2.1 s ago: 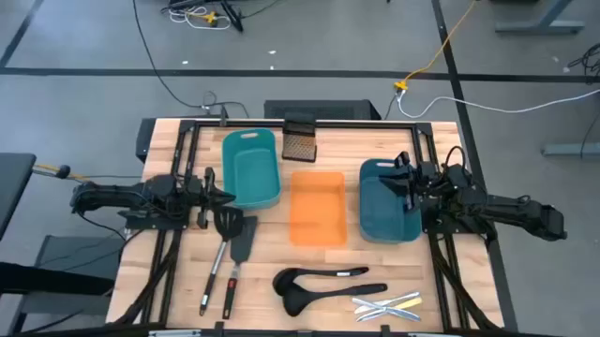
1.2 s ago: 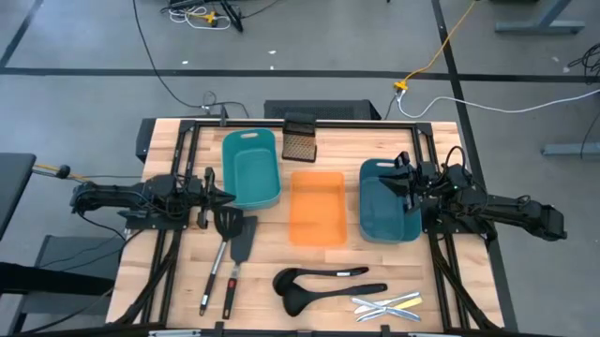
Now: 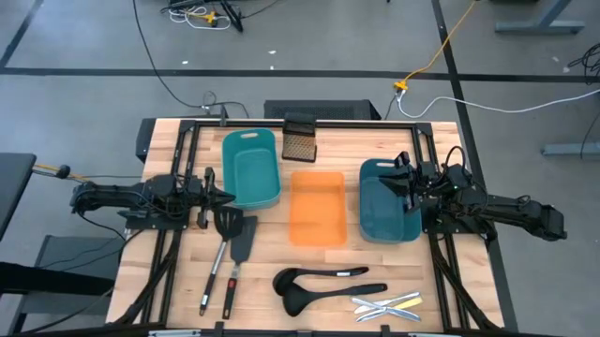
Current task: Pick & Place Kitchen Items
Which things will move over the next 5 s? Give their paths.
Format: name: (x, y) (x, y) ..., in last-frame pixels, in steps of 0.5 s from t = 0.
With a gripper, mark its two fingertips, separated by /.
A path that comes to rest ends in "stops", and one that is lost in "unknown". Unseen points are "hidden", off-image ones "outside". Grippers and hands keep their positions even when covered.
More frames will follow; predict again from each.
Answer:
robot's left gripper: (236, 198)/(236, 199) (236, 198)/(236, 199) (236, 198)/(236, 199) (236, 197)/(236, 199) (236, 197)/(236, 199) (236, 197)/(236, 199) (235, 194)/(235, 195) (234, 192)/(234, 193) (222, 188)/(222, 188) (211, 214)/(211, 214) (207, 232)/(207, 232)

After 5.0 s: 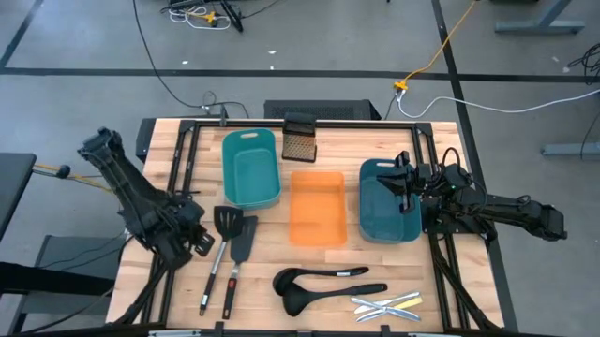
robot's left gripper: (207, 232)/(207, 232) (207, 244)/(218, 252) (212, 254)/(224, 263) (212, 256)/(223, 265) (213, 255)/(222, 262) (215, 253)/(224, 260) (217, 254)/(220, 257) (217, 251)/(217, 251) (213, 255)/(217, 259) (206, 256)/(216, 265) (205, 258)/(213, 265)

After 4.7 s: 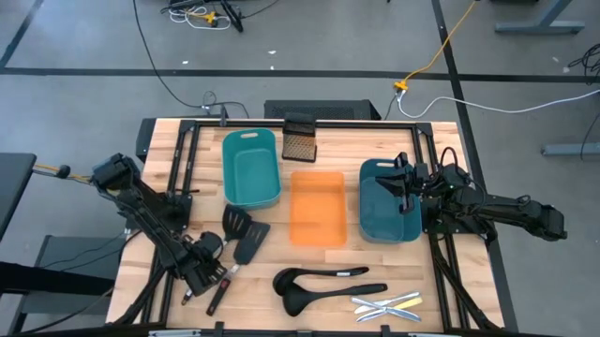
black slotted turner with steel shaft: (219, 248) (216, 245) (217, 244) (220, 233) (234, 205) (246, 174) (246, 161) (244, 157) (237, 160) (231, 162) (233, 165)
robot's left gripper: (208, 258)/(216, 266) (206, 259)/(209, 262) (207, 259)/(211, 262) (211, 249)/(215, 252) (223, 218)/(226, 222) (233, 185)/(236, 188) (233, 167)/(236, 169) (237, 165)/(241, 167) (222, 165)/(226, 167) (219, 175)/(222, 177) (223, 179)/(226, 181)

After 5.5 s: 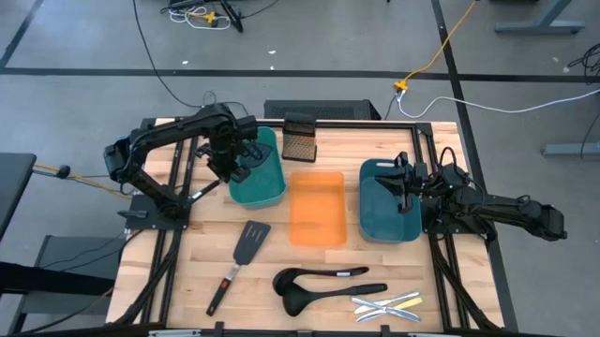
black slotted turner with steel shaft: (236, 168) (237, 170) (237, 172) (238, 173) (244, 176) (246, 178) stops
robot's left gripper: (224, 181)/(227, 183) (225, 184)/(228, 187) (226, 183)/(229, 186) (224, 180)/(228, 185) (231, 176)/(235, 180) (235, 175)/(240, 181) (257, 172)/(259, 179) (269, 183)/(271, 197) (271, 184)/(273, 200) (273, 186)/(275, 202) (268, 187)/(269, 202)

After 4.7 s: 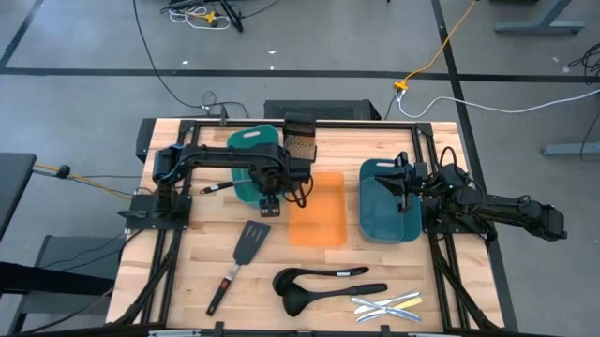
robot's left gripper: (269, 190)/(269, 205) (269, 188)/(271, 203) (270, 191)/(271, 200) (257, 198)/(257, 200) (258, 204)/(258, 209) (256, 199)/(257, 208) (264, 185)/(264, 186) (235, 195)/(235, 195) (225, 197)/(225, 197) (223, 203)/(223, 204) (220, 246)/(220, 246)

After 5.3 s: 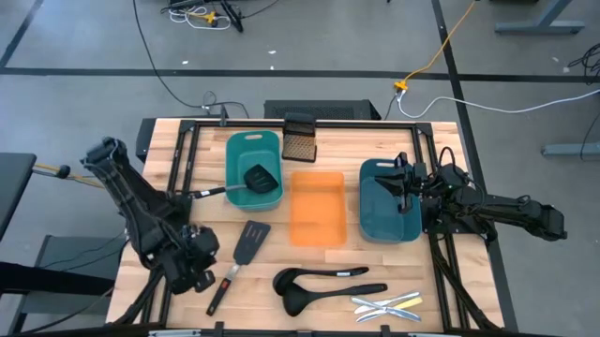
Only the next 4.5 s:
grey spatula with black and red handle: (240, 261) (240, 261) (240, 261) (240, 261) (239, 261) (234, 250) (222, 224) (190, 177) (176, 142) (134, 86)
robot's left gripper: (214, 262)/(215, 264) (217, 266)/(225, 278) (224, 272)/(235, 283) (225, 274)/(235, 285) (225, 277)/(229, 281) (230, 277)/(233, 281) (221, 221)/(222, 226) (208, 177)/(209, 182) (197, 153)/(198, 157) (167, 105)/(170, 109)

